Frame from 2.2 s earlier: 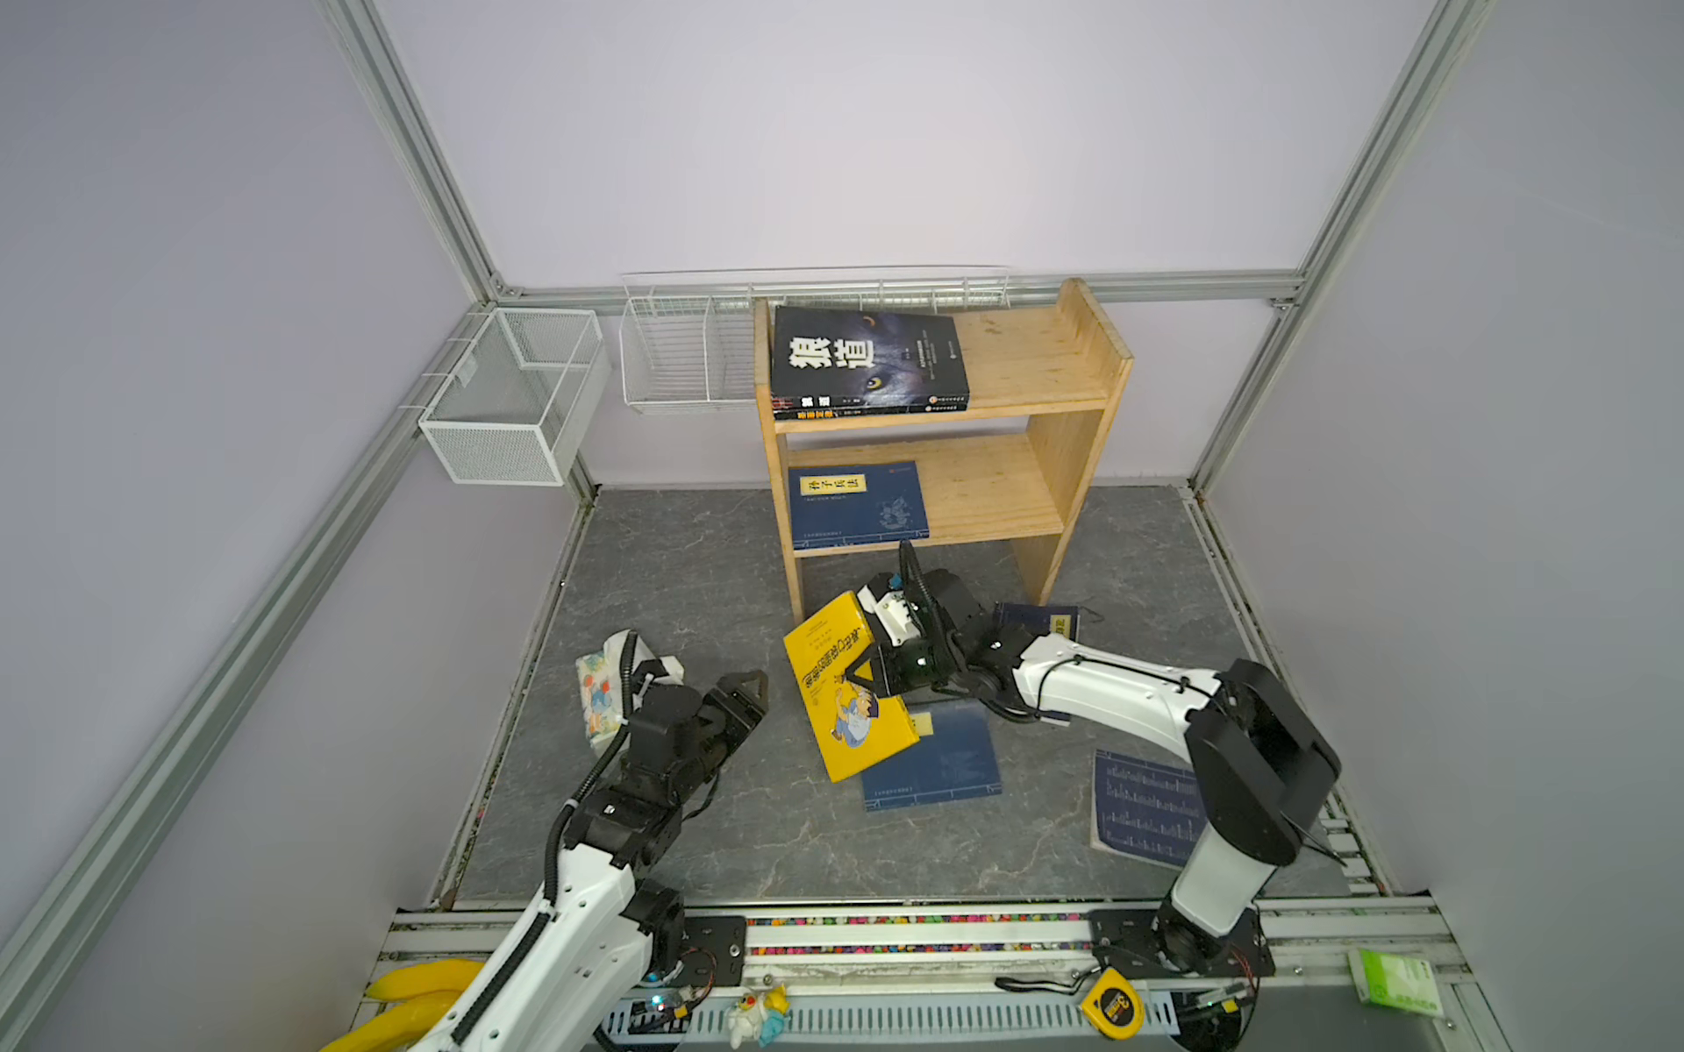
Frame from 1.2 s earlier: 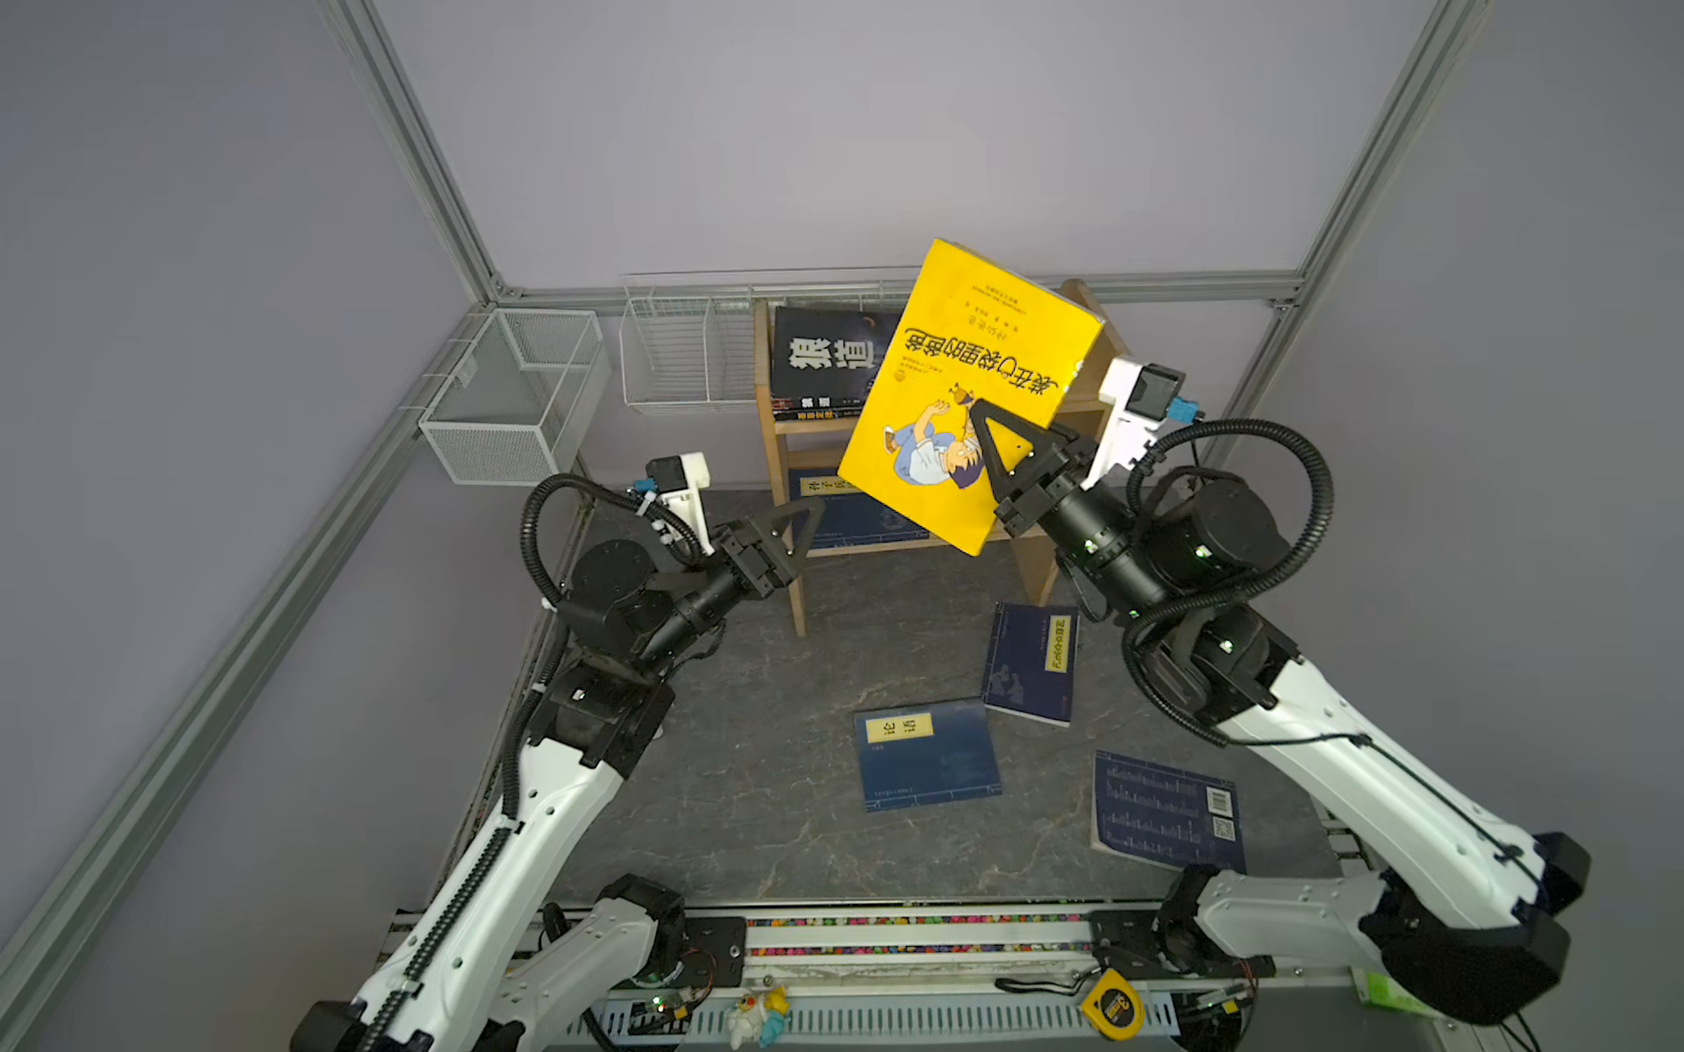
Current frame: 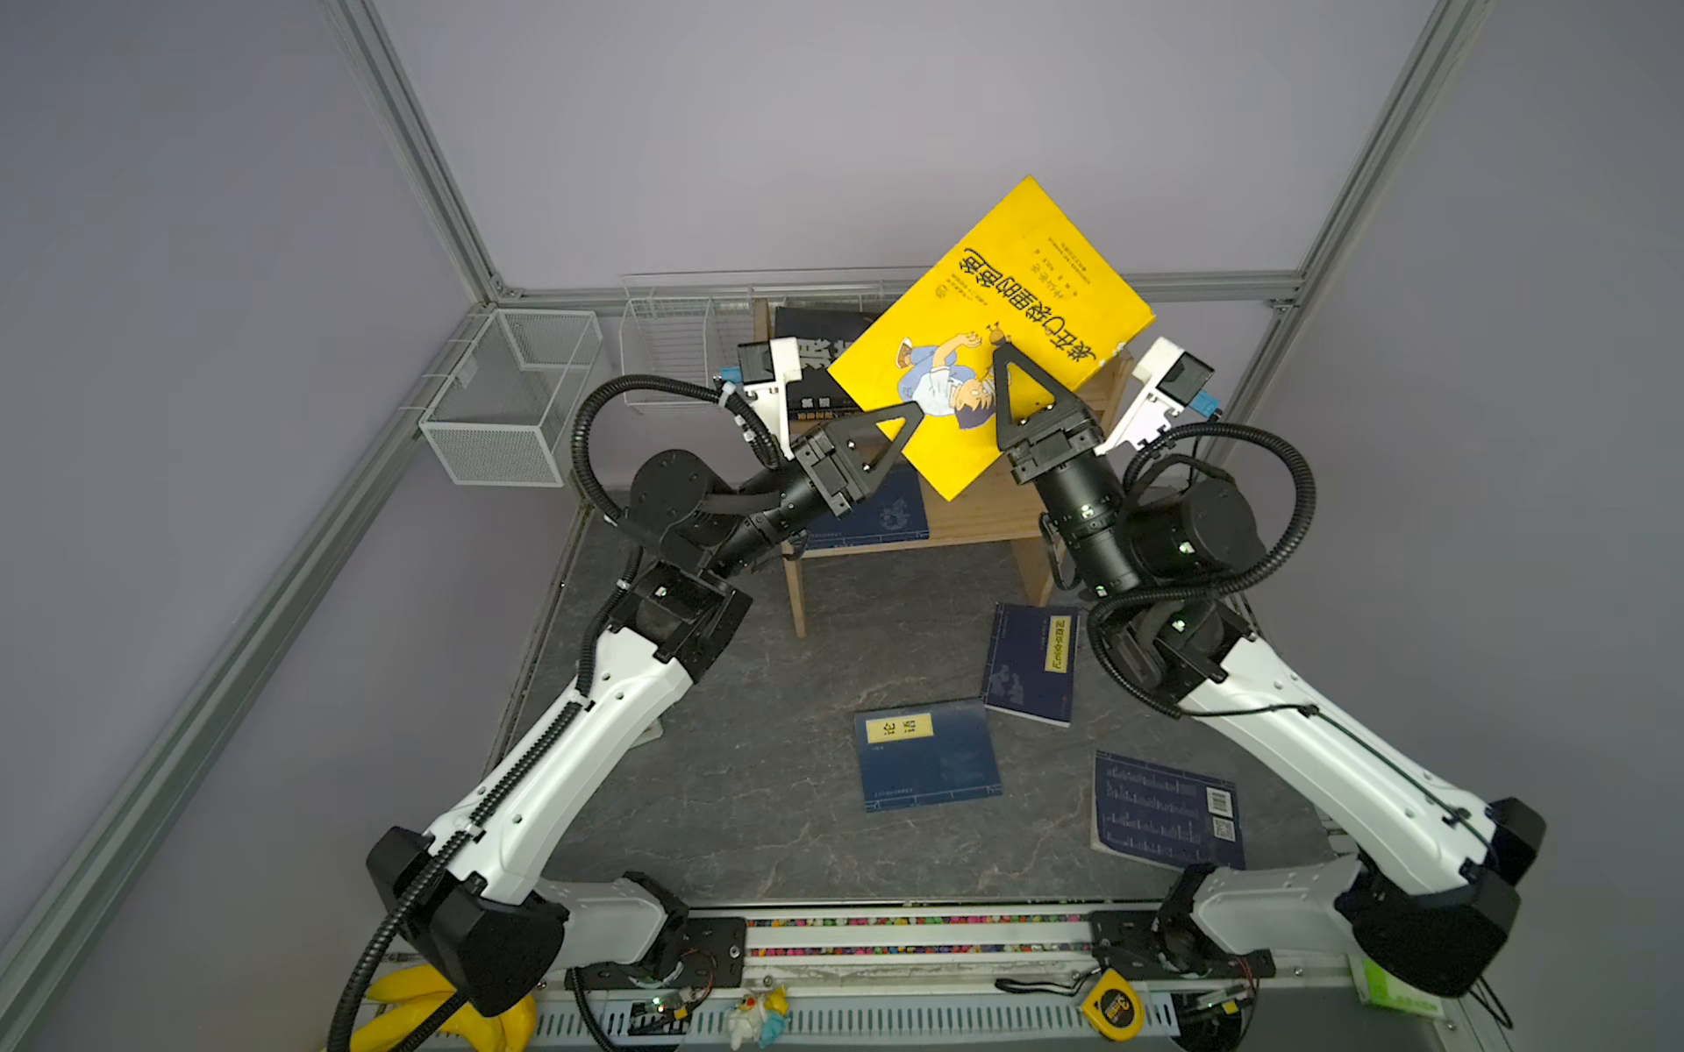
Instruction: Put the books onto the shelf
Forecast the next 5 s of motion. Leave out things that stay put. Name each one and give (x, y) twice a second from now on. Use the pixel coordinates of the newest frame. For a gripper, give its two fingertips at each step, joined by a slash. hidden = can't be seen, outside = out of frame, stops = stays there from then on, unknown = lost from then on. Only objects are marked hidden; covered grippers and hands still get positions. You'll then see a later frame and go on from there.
yellow cartoon book: (989, 339) (925, 320) (932, 326) (941, 330) (931, 339) (932, 338) (934, 335) (930, 338) (925, 332) (917, 337) (939, 311)
robot's left gripper: (914, 411)/(916, 411) (841, 372)/(844, 371) (851, 381)/(852, 380) (852, 390)/(854, 389) (847, 391)/(849, 391) (847, 389)/(849, 389) (849, 390)/(850, 390) (849, 392)/(851, 392) (846, 384)/(848, 384) (807, 361)/(828, 359) (704, 391)/(745, 375)
robot's right gripper: (1002, 346)/(1013, 355) (1041, 378)/(1085, 374) (1061, 377)/(1071, 373) (1063, 372)/(1056, 371) (1106, 394)/(1095, 379) (1107, 387)/(1110, 378) (1111, 356)/(1111, 351) (1059, 340)/(1057, 345) (1045, 348)/(1043, 351) (1024, 361)/(1023, 364) (1021, 335)/(1020, 339)

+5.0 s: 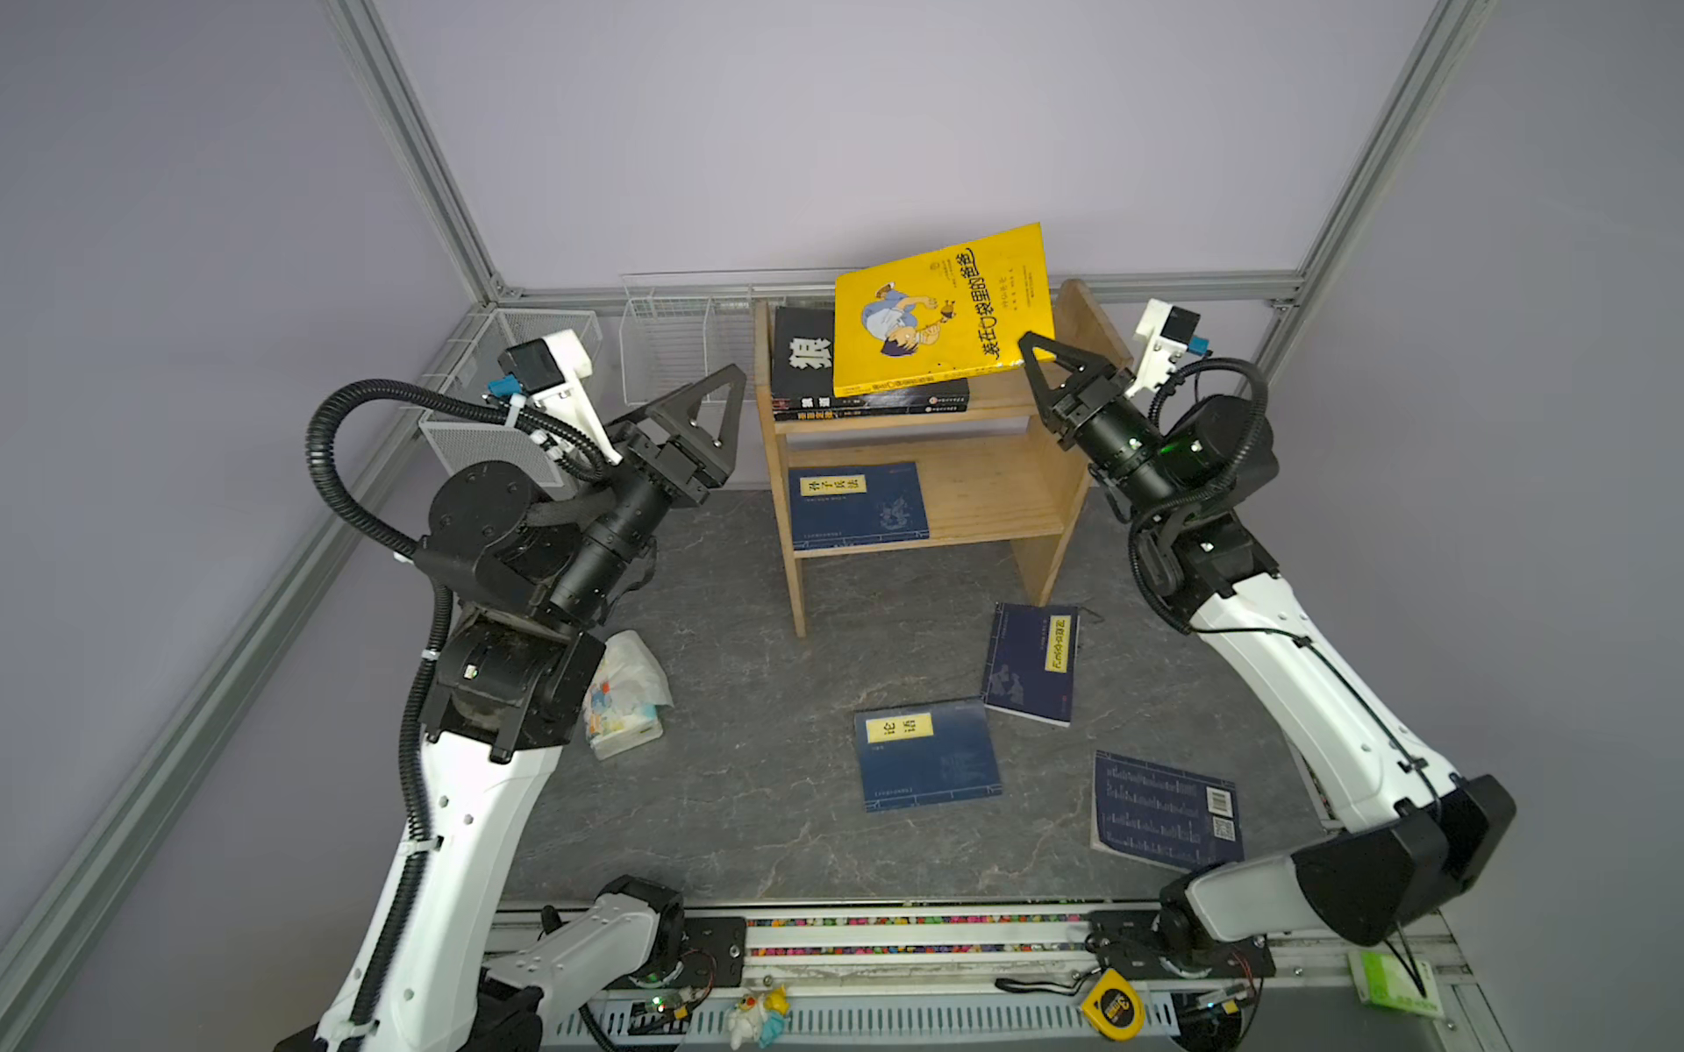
yellow cartoon book: (942, 310) (897, 315) (899, 293) (895, 289) (879, 311) (871, 321) (871, 322) (869, 323) (866, 333) (860, 348) (858, 352)
robot's left gripper: (700, 389)/(741, 374) (781, 400)/(812, 372) (796, 377)/(818, 345) (821, 344)/(829, 329) (820, 344)/(823, 338) (816, 350)/(819, 343) (818, 352)/(821, 346) (810, 353)/(813, 347) (807, 360)/(813, 339) (757, 375)/(765, 340) (692, 400)/(713, 370)
robot's right gripper: (1024, 336)/(1023, 341) (975, 338)/(974, 343) (981, 316)/(980, 322) (976, 318)/(974, 323) (959, 331)/(973, 357) (978, 306)/(1008, 323) (948, 337)/(976, 349) (944, 345)/(968, 356) stops

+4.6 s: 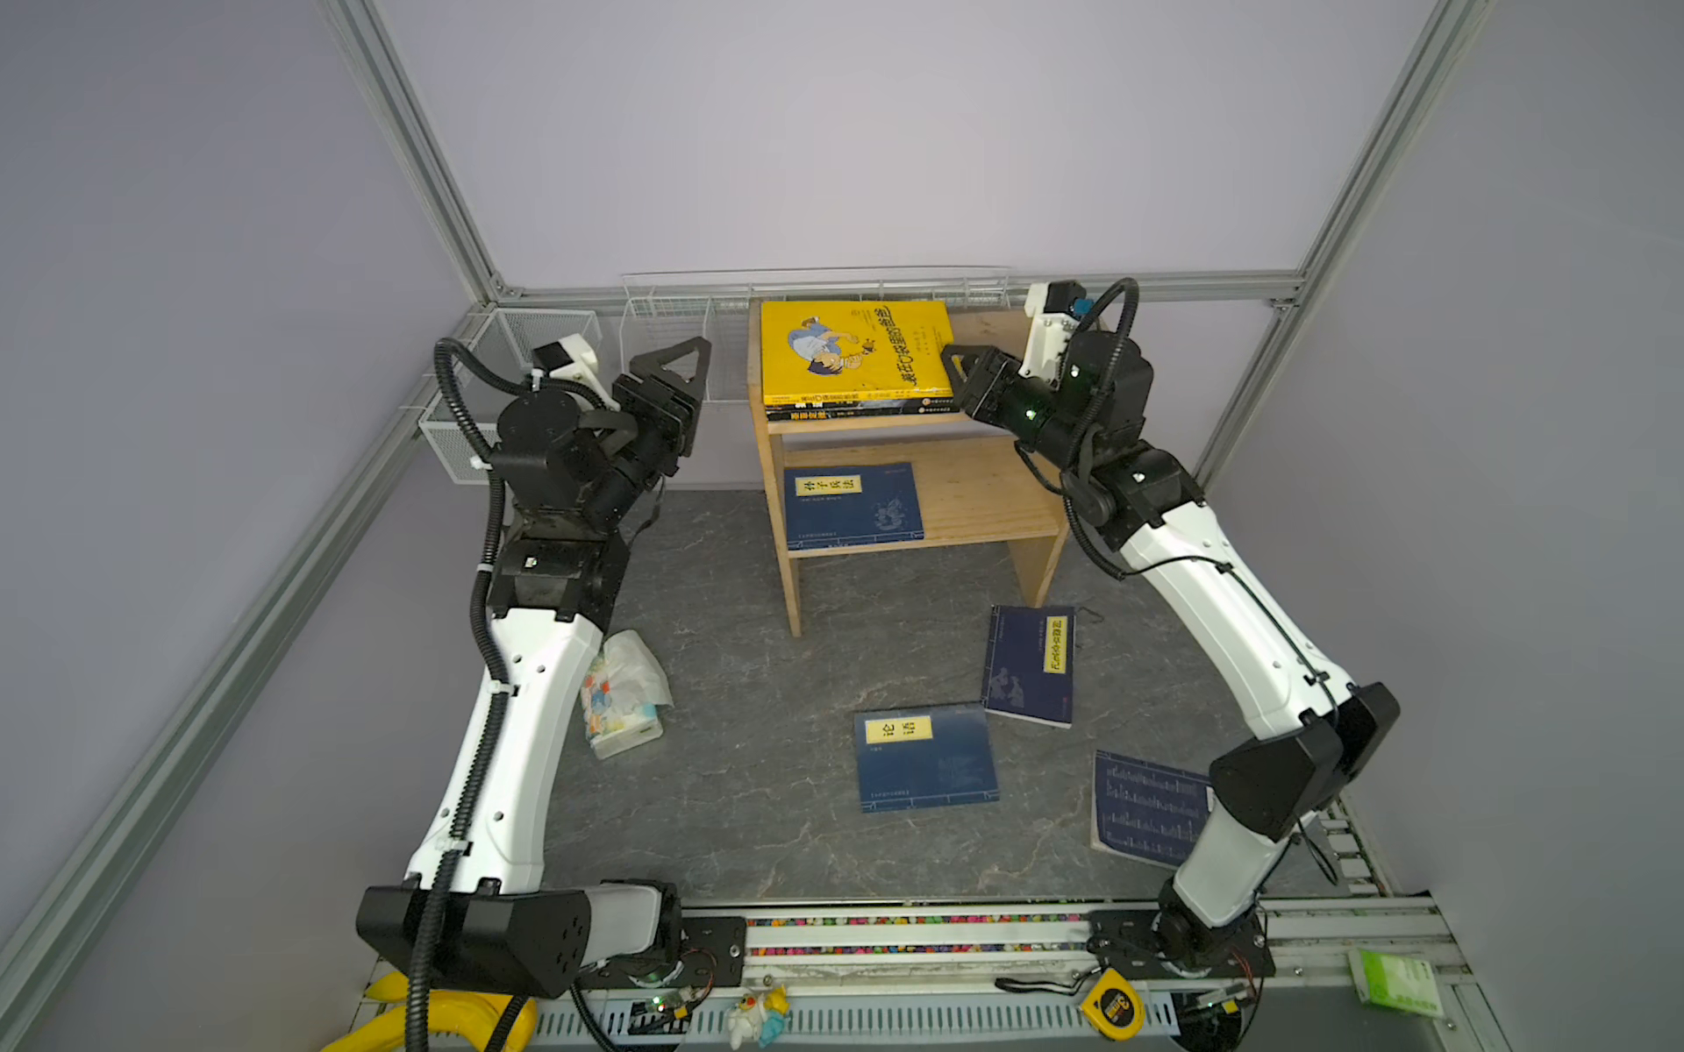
robot's left gripper: (702, 383)/(709, 347) (701, 404)/(728, 381) (743, 405)/(778, 401) (751, 405)/(781, 402) (751, 404)/(775, 402) (750, 403)/(770, 400) (751, 396)/(770, 393) (743, 416)/(778, 414) (755, 577)/(791, 563) (825, 721)/(864, 703) (844, 747)/(883, 730)
robot's right gripper: (944, 351)/(964, 359) (933, 351)/(961, 358) (923, 363)/(962, 355) (922, 381)/(960, 366) (927, 382)/(959, 368) (934, 380)/(959, 368) (935, 381)/(959, 369) (924, 387)/(959, 367) (983, 532)/(1026, 505) (982, 697)/(1029, 693) (969, 748)/(1011, 748)

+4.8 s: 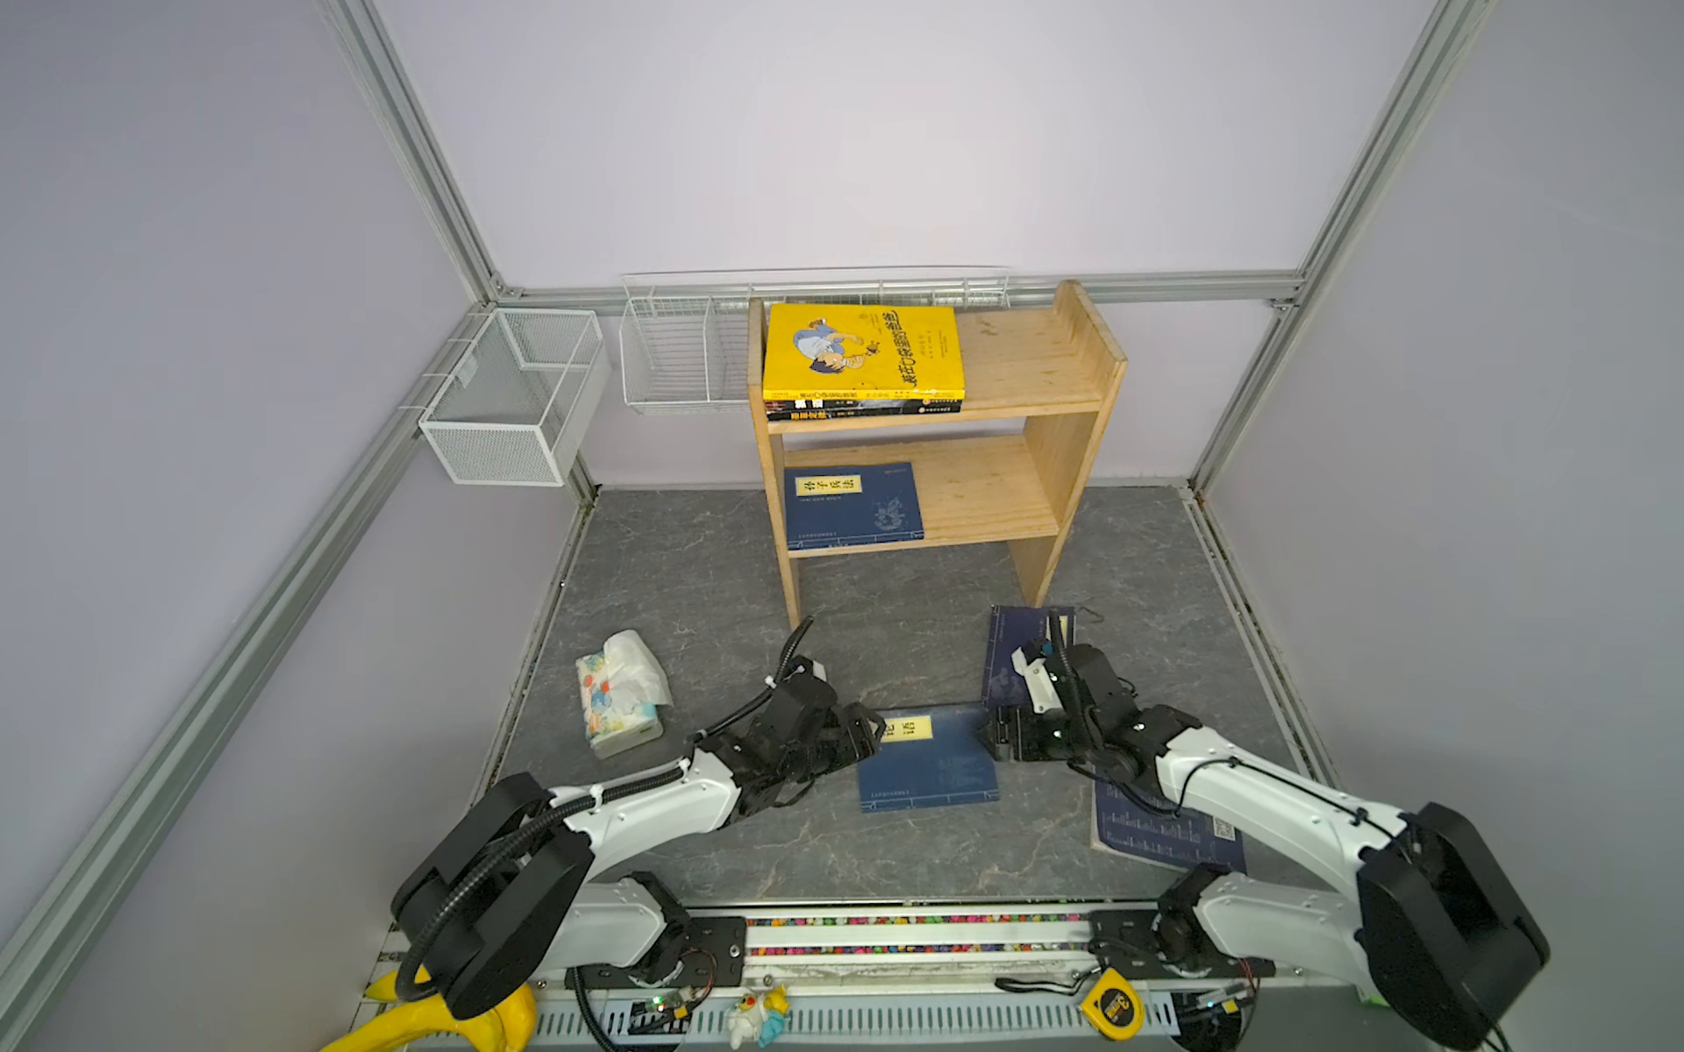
blue book with yellow label: (926, 755) (926, 748) (927, 741) (931, 728) (920, 612) (907, 596) (895, 577) (876, 526) (865, 511) (863, 508) (882, 501)
robot's left gripper: (842, 743)/(881, 725) (859, 736)/(893, 719) (864, 730)/(898, 711) (834, 700)/(867, 678) (822, 676)/(862, 651) (860, 640)/(880, 618) (865, 602)/(868, 597) (853, 548)/(855, 546) (841, 538)/(844, 536) (844, 538)/(846, 535) (809, 565)/(831, 539)
robot's right gripper: (975, 732)/(1021, 731) (951, 740)/(980, 741) (962, 722)/(970, 722) (972, 717)/(977, 717) (966, 599)/(970, 600) (959, 577)/(961, 579) (947, 582)/(951, 586) (944, 579)/(965, 594) (923, 573)/(929, 585) (913, 562)/(913, 567) (930, 538)/(932, 540)

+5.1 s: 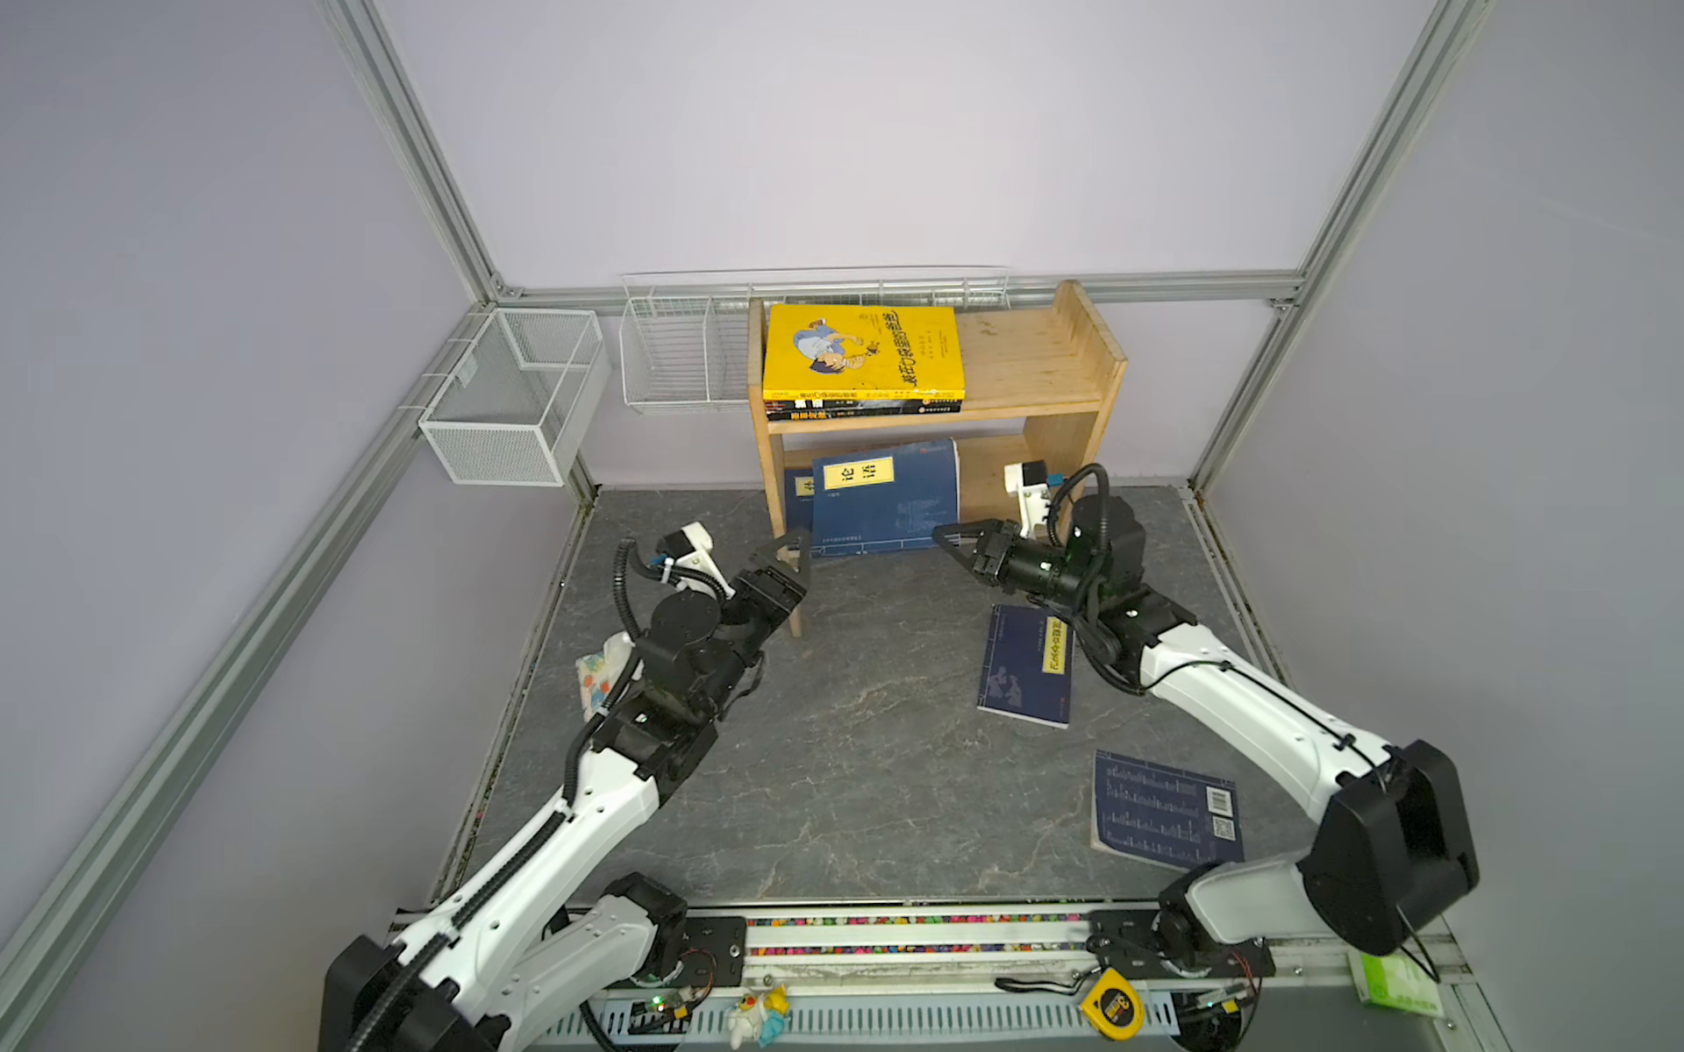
blue book with yellow label: (887, 500) (874, 494) (860, 488) (852, 484) (852, 485) (852, 487) stops
robot's left gripper: (780, 563)/(804, 533) (693, 597)/(737, 560) (715, 594)/(774, 565) (720, 595)/(780, 567) (735, 595)/(794, 568) (746, 556)/(804, 528) (752, 558)/(807, 530) (748, 561)/(800, 530) (748, 562)/(799, 530) (759, 555)/(813, 531) (790, 612)/(837, 601)
robot's right gripper: (934, 533)/(936, 535) (912, 525)/(915, 527) (906, 502)/(909, 504) (898, 509)/(901, 512) (899, 511)/(902, 514) (899, 514)/(903, 517) (899, 515)/(903, 518) (894, 516)/(911, 523) (917, 513)/(944, 518) (906, 522)/(928, 522) (954, 584)/(998, 580)

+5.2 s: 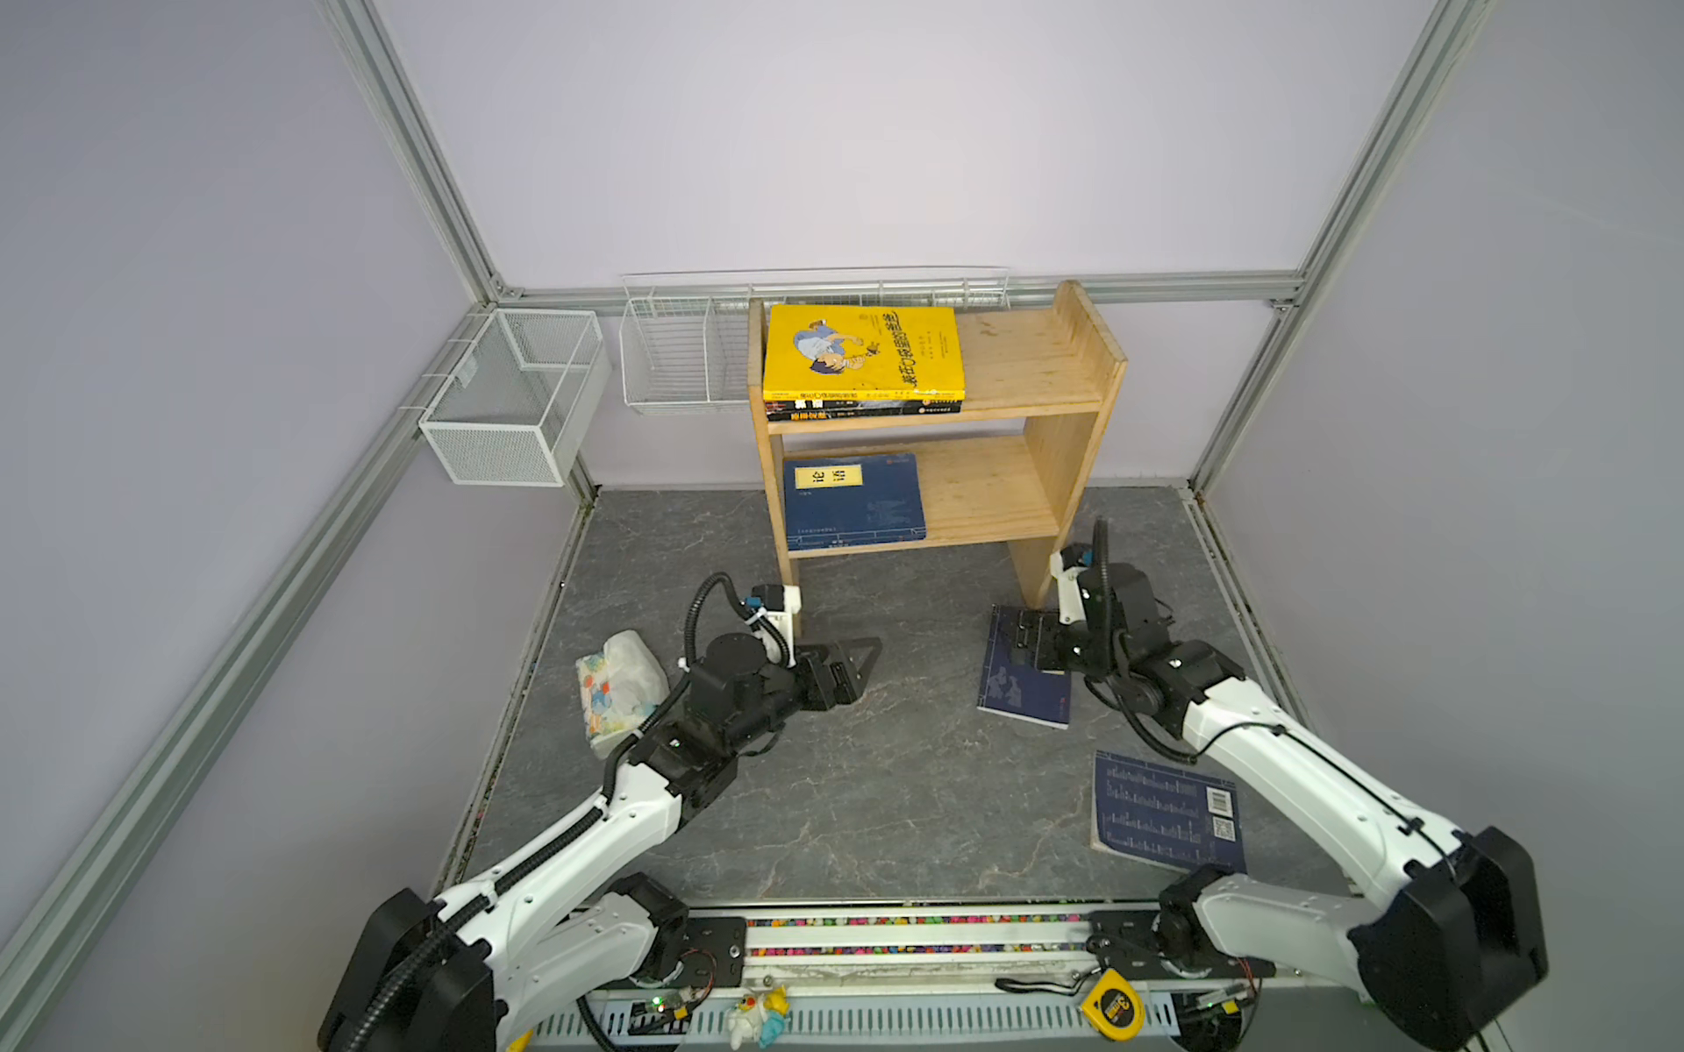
robot's left gripper: (828, 648)/(877, 645) (935, 678)/(978, 677) (969, 657)/(1014, 653) (976, 663)/(1020, 656) (978, 663)/(1020, 655) (979, 666)/(1022, 656) (979, 666)/(1021, 656) stops
robot's right gripper: (1001, 626)/(1056, 628) (1063, 653)/(1112, 674) (1040, 659)/(1071, 674) (1035, 655)/(1052, 665) (1042, 661)/(1061, 672) (1044, 661)/(1071, 674) (1038, 660)/(1062, 672) (1038, 646)/(1056, 655) stops

